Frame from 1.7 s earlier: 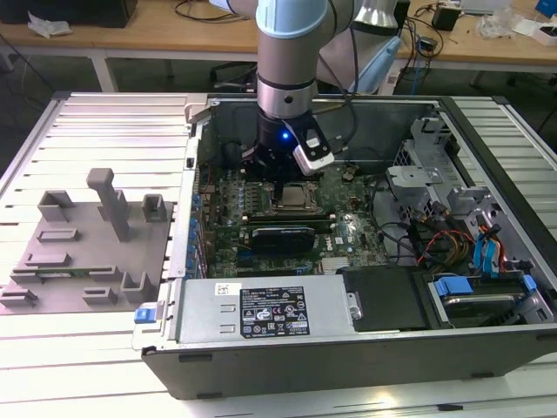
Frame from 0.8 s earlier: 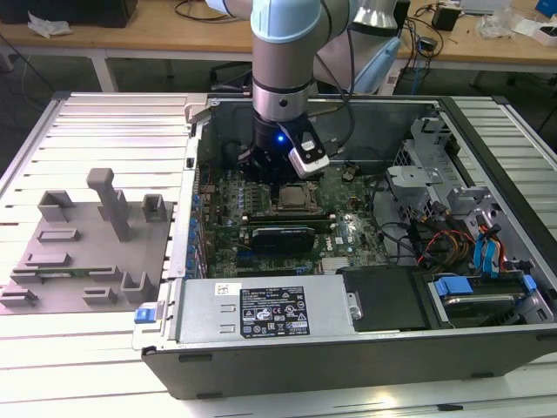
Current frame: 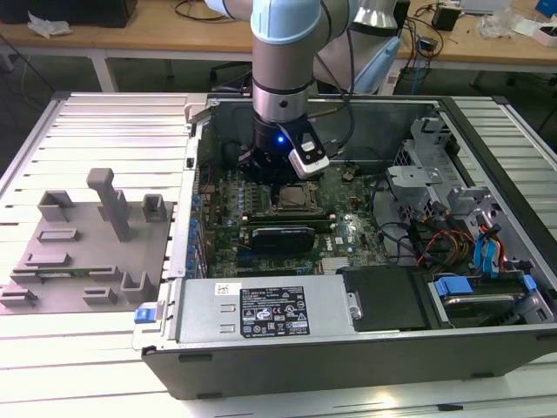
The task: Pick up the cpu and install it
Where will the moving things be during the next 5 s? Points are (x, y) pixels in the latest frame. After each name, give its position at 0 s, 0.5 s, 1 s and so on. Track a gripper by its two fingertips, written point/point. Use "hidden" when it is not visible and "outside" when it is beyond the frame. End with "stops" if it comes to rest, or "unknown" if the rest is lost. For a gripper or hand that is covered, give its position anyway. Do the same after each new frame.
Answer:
gripper: (274, 199)/(274, 199) (274, 199)/(274, 199) (281, 193)/(280, 193) (290, 193)/(290, 193) (293, 192)/(293, 192) (294, 188)/(294, 188) stops

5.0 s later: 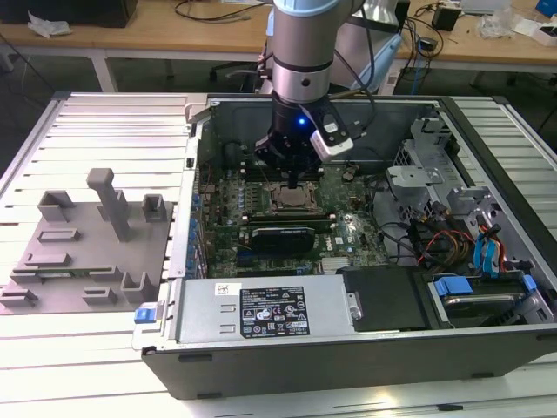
gripper: (291, 187)/(291, 187) (284, 187)/(284, 187) (280, 187)/(280, 187) (280, 184)/(280, 184) (281, 183)/(280, 183) (273, 183)/(272, 183) (263, 183)/(262, 183) (256, 177)/(256, 177) (251, 174)/(250, 174) (249, 167)/(249, 167) (251, 167)/(251, 167)

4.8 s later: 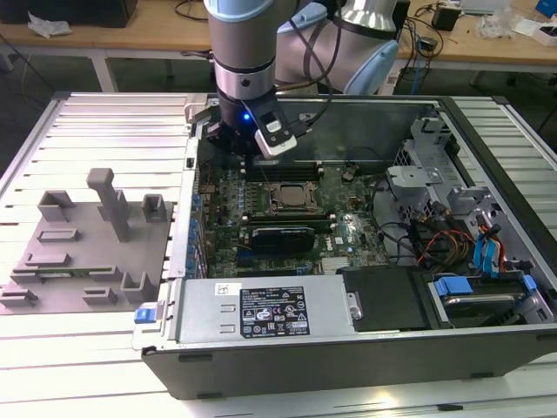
metal CPU socket lever: (265, 172) (271, 173) (277, 173) (283, 174) (287, 174) stops
gripper: (250, 167)/(250, 167) (255, 167)/(255, 167) (261, 167)/(261, 167) (271, 167)/(271, 167) (280, 167)/(280, 167) (285, 167)/(284, 167) (285, 168)/(285, 168) (287, 171)/(286, 171) (287, 173)/(287, 173) stops

